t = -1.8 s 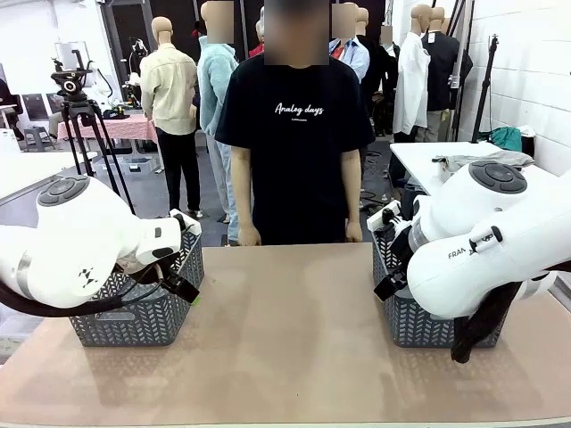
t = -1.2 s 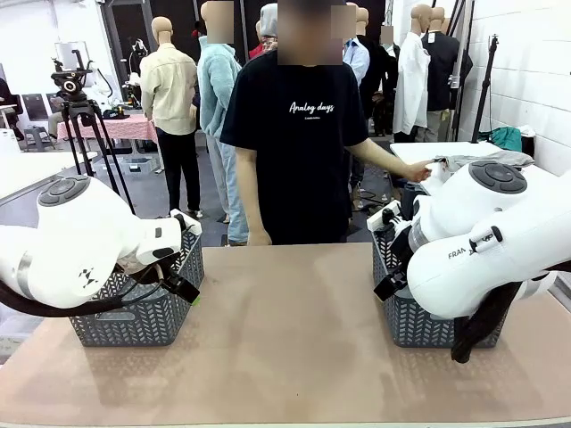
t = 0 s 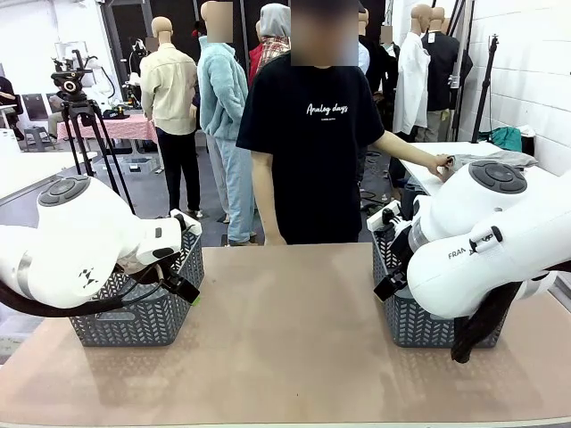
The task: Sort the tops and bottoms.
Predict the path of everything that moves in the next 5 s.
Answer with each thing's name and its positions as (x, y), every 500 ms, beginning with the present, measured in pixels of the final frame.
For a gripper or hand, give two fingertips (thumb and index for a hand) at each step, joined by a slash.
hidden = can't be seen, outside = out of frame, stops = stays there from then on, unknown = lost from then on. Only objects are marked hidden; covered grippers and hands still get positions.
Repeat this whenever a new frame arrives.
white plastic basket: (489, 175) (469, 163) (393, 171) (316, 180) (270, 195) (270, 220) (286, 281) (285, 276) (267, 178) (310, 120) (425, 143)
gray garment: (489, 162) (474, 151) (397, 156) (321, 161) (274, 188) (270, 248) (285, 284) (285, 279) (285, 275) stops
khaki garment: hidden (466, 169) (390, 179) (314, 188) (270, 209) (272, 246) (288, 294) (288, 290) stops
red garment: hidden (466, 163) (390, 170) (314, 178) (270, 203) (275, 254) (288, 301) (288, 298) stops
yellow and black garment: hidden hidden hidden hidden hidden (272, 278) hidden hidden (285, 319) stops
hand on the left: (286, 251)/(279, 260) (319, 218)/(315, 230) (281, 193)/(280, 207) (243, 168)/(246, 183) (235, 156)/(238, 170) (273, 162)/(270, 171) (293, 220)/(290, 227) (281, 207)/(282, 219) (229, 127)/(230, 140) (259, 102)/(267, 126) (320, 124)/(335, 149)
hand on the right: (449, 158)/(449, 169) (423, 144)/(426, 154) (397, 143)/(402, 158) (371, 143)/(378, 161) (342, 164)/(346, 184) (308, 218)/(301, 237) (331, 267)/(333, 281) (333, 259)/(335, 287) (333, 188)/(346, 223) (368, 136)/(362, 152) (418, 142)/(412, 156)
robot's left gripper: (194, 302)/(167, 285) (194, 302)/(167, 285) (193, 300)/(167, 283) (192, 275)/(164, 259) (171, 250)/(144, 238) (158, 242)/(130, 232) stops
robot's right gripper: (407, 276)/(379, 296) (407, 276)/(379, 296) (406, 275)/(377, 295) (409, 241)/(378, 260) (441, 221)/(409, 231) (448, 229)/(417, 237) (452, 226)/(420, 234) stops

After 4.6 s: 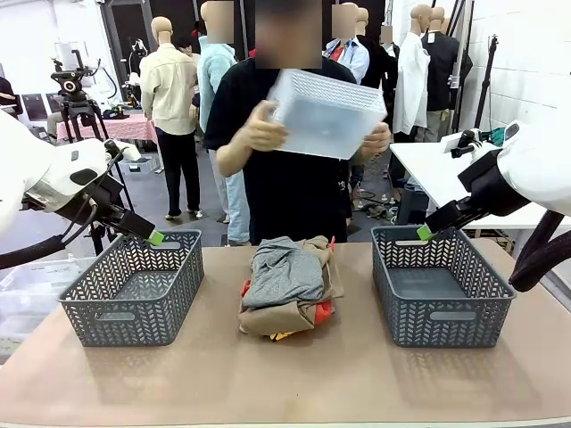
white plastic basket: (327, 114) (450, 150) (481, 157) (489, 157) stops
hand on the left: (276, 104)/(286, 132) (331, 129)/(347, 153) (324, 161)/(338, 180) (301, 196)/(311, 210) (285, 225)/(283, 237) (278, 238)/(271, 249) (277, 240)/(270, 251) (278, 240)/(272, 251) (277, 240)/(271, 251) (268, 242)/(263, 253) (255, 243)/(250, 253)
hand on the right: (379, 128)/(366, 137) (427, 146)/(424, 161) (435, 161)/(432, 174) (433, 175)/(427, 184) (404, 211)/(407, 220) (382, 228)/(387, 238) (374, 230)/(378, 241) (379, 231)/(382, 242) (382, 231)/(385, 242) (370, 237)/(374, 247) (355, 241)/(359, 251)
robot's left gripper: (158, 242)/(130, 232) (158, 242)/(130, 232) (158, 242)/(130, 232) (158, 242)/(130, 232) (158, 242)/(130, 232) (158, 242)/(130, 232) (158, 242)/(130, 232) (158, 242)/(130, 232) (158, 242)/(130, 232) (158, 242)/(130, 232) (182, 237)/(156, 224)

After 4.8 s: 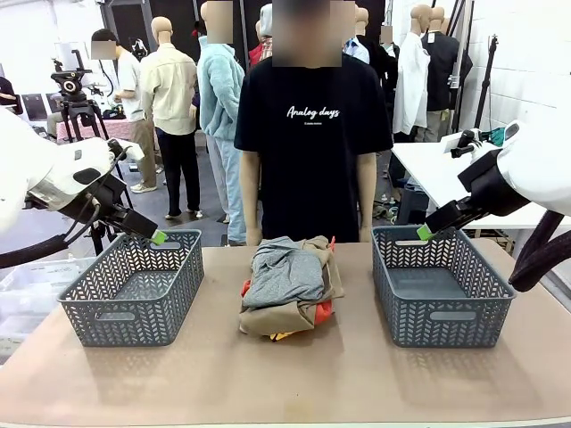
gray garment: (285, 273) (285, 273) (285, 273) (285, 274) (285, 275) (285, 275) (285, 274) (290, 252) (298, 225) (304, 211) (307, 205)
hand on the left: (261, 243)/(256, 253) (246, 243)/(241, 252) outside outside outside outside outside outside outside outside outside
robot's left gripper: (161, 241)/(134, 230) (237, 241)/(212, 226) (270, 259)/(244, 243) (280, 266)/(253, 251) (286, 270)/(260, 259) (282, 271)/(267, 265) (276, 269)/(273, 268) (284, 242)/(283, 241) (300, 166)/(299, 165) (303, 151)/(302, 151) (303, 154)/(302, 154)

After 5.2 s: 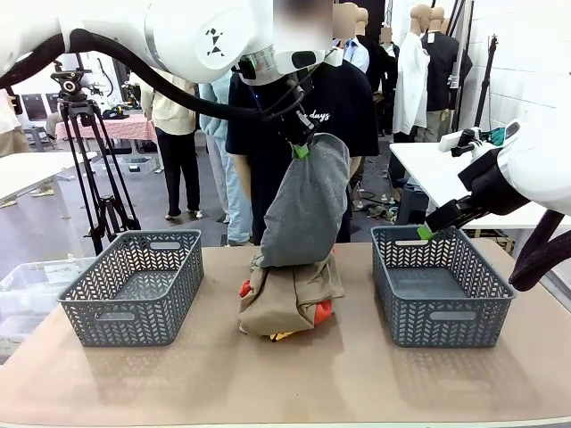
gray garment: (307, 205) (307, 205) (307, 205) (307, 205) (307, 205) (307, 205) (300, 193) (266, 164) (181, 151) (166, 156) (150, 172)
hand on the left: outside (251, 243)/(246, 254) (203, 203)/(198, 215) (158, 185)/(148, 200) (153, 214)/(143, 235) (161, 214)/(151, 235) (160, 210)/(150, 230) (148, 207)/(138, 228) (143, 202)/(132, 221) outside outside
hand on the right: outside (340, 229)/(342, 240) (357, 243)/(360, 252) (368, 241)/(371, 251) (379, 236)/(383, 247) (378, 233)/(381, 244) (372, 233)/(376, 244) (364, 236)/(369, 247) (364, 236)/(368, 247) (359, 236)/(364, 247) (352, 237)/(357, 247)
robot's left gripper: (303, 154)/(302, 154) (303, 154)/(302, 154) (303, 154)/(302, 154) (303, 154)/(302, 154) (303, 154)/(302, 154) (303, 154)/(302, 154) (301, 150)/(300, 149) (254, 70)/(252, 70) (163, 44)/(161, 43) (151, 52)/(150, 51) (151, 61)/(149, 61)

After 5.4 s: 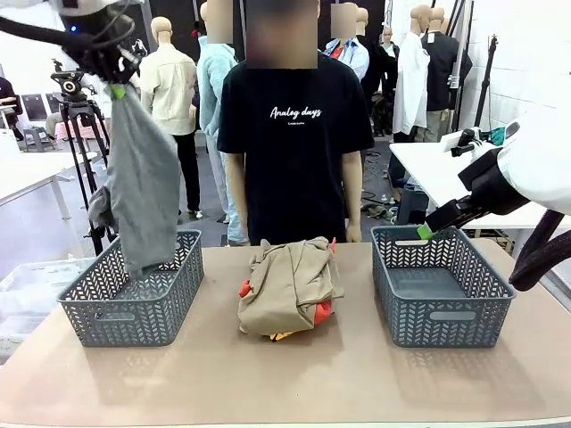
gray garment: (138, 185) (126, 236) (129, 267) (130, 281) (132, 289) stops
robot's left gripper: (121, 92)/(120, 92) (99, 159)/(98, 159) (125, 210)/(123, 210) (126, 247)/(124, 247) (133, 247)/(122, 247) (141, 240)/(113, 239) (143, 241)/(112, 240) (143, 241)/(112, 240) (143, 241)/(112, 240) (143, 241)/(112, 240) (147, 234)/(118, 232)

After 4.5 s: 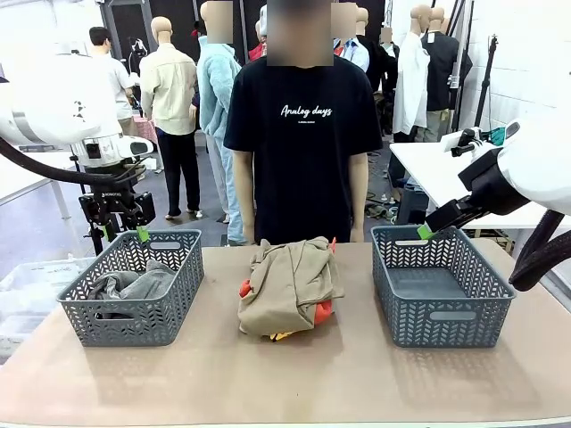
robot's left gripper: (143, 241)/(112, 240) (147, 234)/(118, 232) (171, 232)/(152, 223) (174, 237)/(155, 229) stops
robot's right gripper: (452, 224)/(421, 233) (452, 225)/(421, 233) (452, 224)/(421, 233) (446, 222)/(415, 233) (362, 218)/(337, 237) (322, 236)/(302, 258) (308, 244)/(287, 264) (307, 244)/(285, 264) (311, 249)/(289, 270) (306, 255)/(287, 273) (301, 261)/(293, 268)

